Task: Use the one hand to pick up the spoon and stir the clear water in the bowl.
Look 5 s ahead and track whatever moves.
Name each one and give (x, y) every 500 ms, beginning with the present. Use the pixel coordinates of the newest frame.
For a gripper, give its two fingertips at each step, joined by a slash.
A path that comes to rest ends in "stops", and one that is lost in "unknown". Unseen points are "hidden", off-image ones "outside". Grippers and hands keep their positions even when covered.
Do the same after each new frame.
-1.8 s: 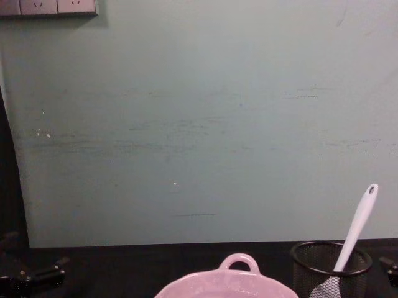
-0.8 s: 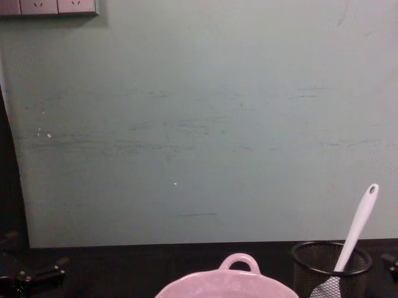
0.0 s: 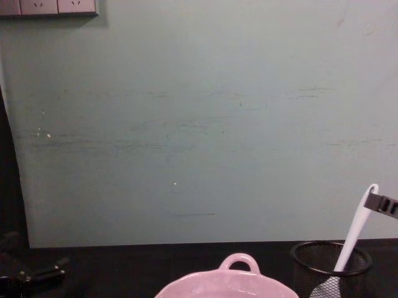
white silicone spatula: (345, 254) (345, 254) (345, 254) (340, 225) (334, 197) (329, 168) (318, 164) (306, 160) (256, 165) (218, 224) (200, 252)
robot's right gripper: (369, 200)/outside (348, 182)/(374, 207) (353, 185)/(367, 201) (361, 188)/(365, 192) (348, 144)/(352, 146) (322, 92)/(327, 92) (321, 85)/(326, 85) (321, 86)/(326, 86) (248, 83)/(253, 83) (202, 148)/(207, 148) (191, 182)/(196, 181)

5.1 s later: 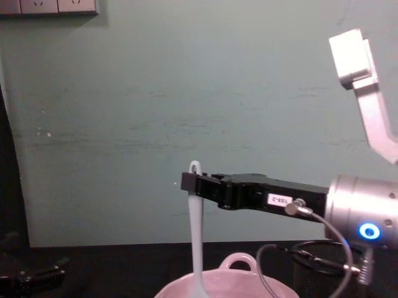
white silicone spatula: (197, 255) (225, 249) (247, 246) (215, 257) (192, 247) (219, 234) (245, 239) (211, 251) (187, 238) (229, 230) (243, 247)
robot's right gripper: (186, 180)/(191, 179) (206, 167)/(211, 166) (236, 174)/(241, 173) (204, 181)/(209, 180) (177, 174)/(182, 173) (208, 161)/(213, 160) (243, 167)/(248, 166) (205, 176)/(210, 175) (179, 165)/(184, 164) (222, 160)/(227, 159) (234, 173)/(239, 172)

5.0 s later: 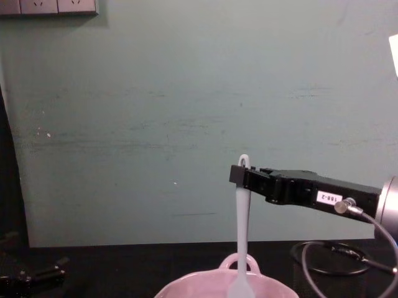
white silicone spatula: (243, 247) (211, 247) (200, 248) (222, 251) (236, 251) (216, 244) (206, 239) (236, 244) (235, 254) (185, 258) (192, 236)
robot's right gripper: (234, 173)/(239, 172) (191, 174)/(196, 173) (194, 168)/(198, 167) (237, 167)/(241, 166) (223, 179)/(228, 177) (181, 171)/(187, 170) (201, 164)/(206, 164) (243, 164)/(248, 163) (234, 178)/(239, 177) (175, 180)/(180, 179) (182, 164)/(187, 163)

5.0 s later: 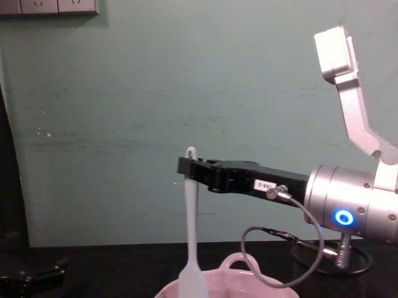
white silicone spatula: (192, 236) (237, 229) (256, 246) (211, 256) (192, 243) (223, 238) (225, 230) (261, 159) (315, 159) (330, 188) (334, 220)
robot's right gripper: (182, 164)/(187, 163) (230, 159)/(235, 158) (247, 170)/(252, 169) (202, 180)/(207, 178) (181, 170)/(186, 169) (214, 167)/(219, 166) (211, 165)/(216, 164) (250, 82)/(255, 81) (316, 81)/(321, 80) (332, 135)/(336, 136) (347, 158)/(351, 159)

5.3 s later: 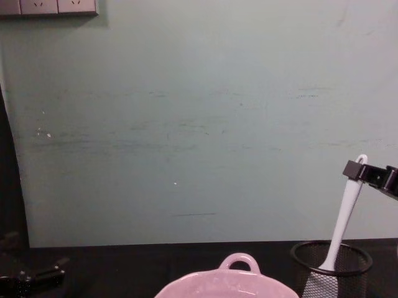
white silicone spatula: (337, 238) (343, 242) (344, 246) (350, 253) stops
robot's right gripper: (350, 168)/(354, 170) (355, 176)/(359, 178) (360, 180)/(364, 183) (362, 184)/(374, 194) (356, 187)/(381, 206) (383, 195)/outside outside (386, 244)/outside (375, 251)/outside stops

